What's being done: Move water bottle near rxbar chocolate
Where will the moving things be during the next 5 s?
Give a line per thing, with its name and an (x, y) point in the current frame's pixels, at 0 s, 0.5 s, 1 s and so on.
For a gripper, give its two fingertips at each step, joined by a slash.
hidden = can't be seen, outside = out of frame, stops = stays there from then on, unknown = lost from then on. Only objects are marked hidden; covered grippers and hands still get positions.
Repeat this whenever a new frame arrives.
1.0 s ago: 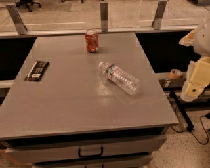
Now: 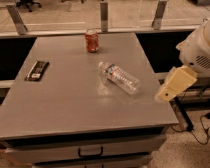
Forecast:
clear plastic water bottle: (120, 78) (120, 78) (120, 78) (120, 78) (118, 78) (111, 78) (97, 77) (79, 74) (65, 74) (61, 73) (57, 73)
robot gripper: (159, 99)/(178, 47) (145, 99)/(166, 52) (131, 98)/(154, 58) (118, 99)/(143, 64) (114, 96)/(133, 71) (109, 91)/(121, 74) (100, 88)/(108, 73) (83, 85)/(91, 69) (68, 84)/(77, 68) (63, 83)/(73, 67) (59, 83)/(69, 66)

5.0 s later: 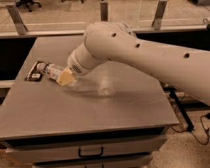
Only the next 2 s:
clear plastic water bottle: (57, 73) (59, 73) (57, 75) (55, 78) (54, 79)
robot gripper: (59, 83)/(69, 66) (54, 91)/(72, 58) (53, 94)/(72, 58) (58, 92)/(77, 58) (69, 88)/(89, 54)

